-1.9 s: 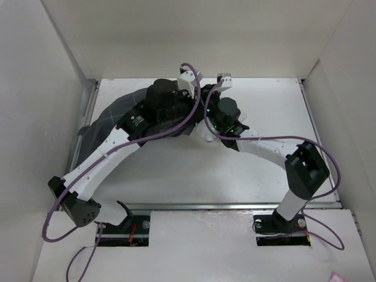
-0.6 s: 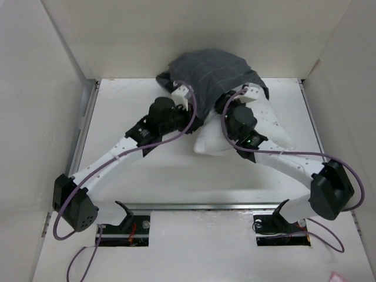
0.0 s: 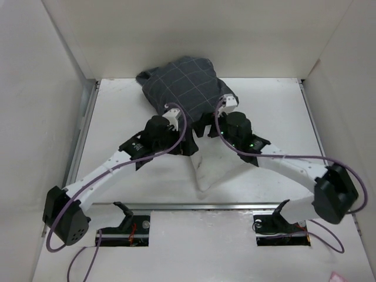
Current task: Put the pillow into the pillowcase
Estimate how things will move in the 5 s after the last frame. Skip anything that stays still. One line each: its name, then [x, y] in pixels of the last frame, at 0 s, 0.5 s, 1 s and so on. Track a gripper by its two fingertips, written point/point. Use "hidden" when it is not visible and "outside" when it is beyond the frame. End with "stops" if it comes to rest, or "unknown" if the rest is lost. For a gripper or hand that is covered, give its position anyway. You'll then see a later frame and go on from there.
white pillow: [206, 130] [194, 134] [180, 136] [178, 136] [177, 136] [177, 136] [178, 134] [181, 116] [209, 109] [218, 113] [215, 118]
dark grey checked pillowcase: [185, 93] [179, 93] [173, 95] [173, 96] [173, 96] [173, 96] [174, 97] [195, 98] [244, 99] [258, 110] [256, 120]
robot's left gripper: [178, 145]/[197, 148] [188, 110]/[209, 114] [176, 115]/[197, 117] [162, 114]/[183, 113] [163, 109]/[184, 110] [192, 128]/[214, 135] [195, 139]/[197, 139] [180, 95]/[181, 94] [186, 95]/[188, 94] [179, 112]/[201, 109] [141, 120]/[163, 110]
robot's right gripper: [192, 123]/[209, 120] [223, 111]/[241, 114] [189, 141]/[200, 134] [219, 120]/[237, 118] [211, 122]/[227, 118] [213, 112]/[213, 112] [213, 115]/[213, 115] [215, 117]/[215, 117] [213, 126]/[213, 126] [209, 133]/[212, 129] [212, 126]/[224, 119]

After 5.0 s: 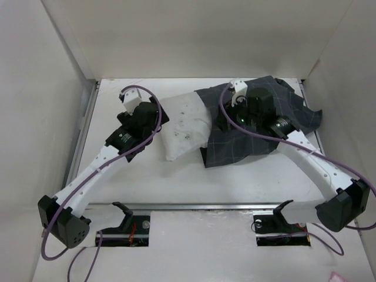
white pillow: [215, 119] [214, 119] [214, 119] [208, 114] [198, 110] [193, 111] [198, 109] [204, 108] [203, 98] [179, 69] [194, 69]
dark grey checked pillowcase: [256, 120] [256, 120] [256, 120] [252, 111] [243, 101] [234, 99] [232, 98] [234, 97] [231, 98] [147, 89] [202, 102]
robot's left gripper: [139, 122]/[161, 112] [135, 151]/[153, 139] [144, 154]/[160, 144] [147, 152]/[163, 142] [139, 156]/[155, 144] [154, 139]/[168, 131] [160, 121]/[174, 118] [180, 124]/[192, 121] [182, 110]/[183, 110] [131, 9]/[133, 8] [156, 45]/[157, 44]
robot's right gripper: [212, 121]/[224, 114] [196, 106]/[211, 99] [221, 101]/[228, 97] [209, 84]/[209, 84] [219, 50]/[219, 50] [206, 54]/[206, 54] [197, 59]/[197, 59] [194, 65]/[194, 65] [200, 64]/[200, 64] [226, 64]/[226, 64] [235, 33]/[235, 33]

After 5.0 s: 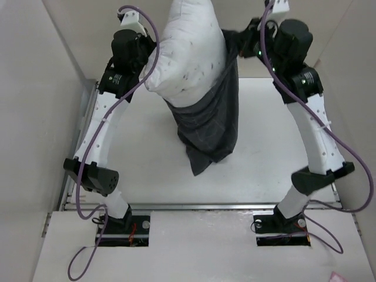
white pillow: [195, 69] [178, 68] [192, 62] [197, 69] [201, 82] [210, 64] [215, 73] [217, 65] [186, 89] [210, 74] [194, 81]
dark grey checked pillowcase: [204, 103] [172, 85] [189, 91] [203, 103] [203, 113] [206, 94] [215, 108] [246, 77] [219, 108] [230, 89] [208, 105]
robot's left gripper: [156, 45]/[157, 45] [158, 23]/[160, 23] [139, 20]/[140, 20] [155, 33]/[157, 33] [176, 79]/[177, 79] [150, 16]/[151, 17] [180, 43]/[181, 43] [155, 57]/[157, 57] [144, 68]/[145, 68] [147, 29]/[148, 28] [155, 31]/[156, 31]
robot's right gripper: [235, 33]/[235, 33] [229, 49]/[229, 49] [238, 34]/[238, 34] [240, 26]/[240, 26] [217, 72]/[217, 72] outside [267, 7]/[267, 7] [244, 8]/[244, 8] [213, 63]/[213, 63] outside [224, 42]/[224, 42]

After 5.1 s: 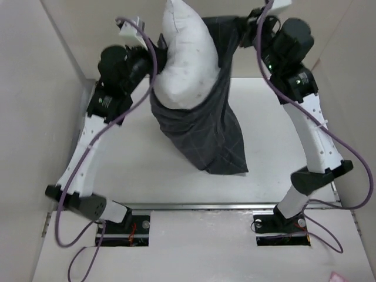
white pillow: [190, 82] [187, 82] [245, 61] [241, 96] [225, 115] [232, 116] [235, 115] [240, 113] [248, 110] [246, 113] [244, 115]
dark grey checked pillowcase: [203, 109] [206, 110] [248, 94] [268, 97] [250, 110] [257, 109] [257, 109] [257, 109] [261, 108] [259, 112] [260, 114]
robot's left gripper: [165, 49]/[167, 49] [154, 56]/[155, 56] [204, 41]/[205, 41] [168, 108]/[169, 108] [155, 125]/[173, 120] [148, 139]/[164, 131] [181, 136]/[192, 133] [190, 132]/[191, 131] [205, 121]/[206, 120] [204, 125]/[211, 121] [175, 127]/[190, 123]
robot's right gripper: [237, 17]/[237, 17] [235, 23]/[235, 23] outside [201, 69]/[201, 69] [190, 95]/[198, 90] [201, 108]/[216, 101] [209, 126]/[216, 123] [215, 128]/[215, 128] [186, 129]/[186, 129] [182, 144]/[183, 142] [197, 131]/[208, 121]

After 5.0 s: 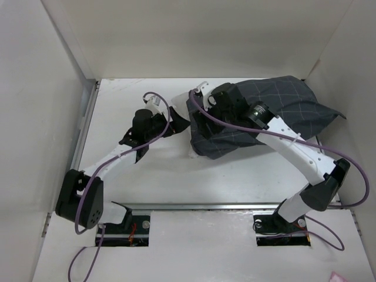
white pillow: [244, 115] [244, 115] [244, 115] [248, 114] [247, 127] [251, 152] [253, 155] [249, 153] [228, 143] [222, 145] [223, 145]
dark grey checked pillowcase: [260, 115] [260, 114] [260, 114] [260, 113] [260, 128] [262, 159] [264, 163] [259, 160] [237, 145] [230, 145] [230, 145]
robot's left gripper: [175, 127]/[190, 123] [175, 145]/[188, 143] [184, 144]/[195, 143] [197, 132]/[199, 132] [205, 126]/[206, 126] [189, 135]/[200, 133] [172, 119]/[185, 117] [202, 128]/[203, 129] [162, 120]/[163, 120] [144, 140]/[158, 133] [156, 108]/[171, 103]
robot's right gripper: [198, 132]/[210, 122] [211, 170]/[222, 163] [208, 153]/[214, 151] [211, 152]/[211, 152] [188, 151]/[188, 151] [184, 164]/[192, 146] [221, 121]/[243, 124] [223, 129]/[241, 129] [166, 108]/[178, 100] [203, 96]/[223, 93] [254, 120]/[274, 127]

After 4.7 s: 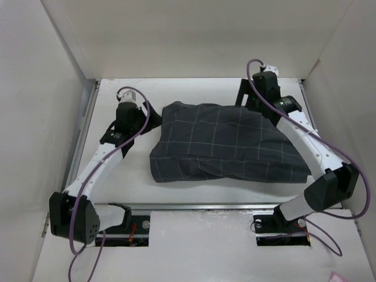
white pillow: [222, 145] [223, 145] [215, 114] [209, 104] [207, 118] [208, 119] [208, 119] [225, 121] [230, 122] [231, 122] [233, 120]
dark grey checked pillowcase: [230, 145] [230, 145] [220, 114] [214, 104] [213, 118] [215, 118] [215, 118] [235, 120] [241, 120] stops
robot's left gripper: [145, 125]/[160, 118] [165, 115]/[172, 114] [165, 94]/[166, 93] [146, 77]/[147, 77] [136, 111]/[151, 103] [109, 105]/[121, 94] [127, 114]/[133, 107] [140, 123]/[147, 116] [149, 126]/[157, 122] [160, 127]/[166, 123] [178, 120]/[181, 119]
robot's right gripper: [238, 101]/[259, 105] [253, 127]/[274, 134] [250, 103]/[250, 103] [244, 81]/[244, 81] [229, 92]/[247, 91] [156, 81]/[175, 71] [143, 114]/[156, 102] [174, 124]/[185, 115] [164, 113]/[180, 101] [174, 107]/[179, 104] [165, 99]/[165, 99]

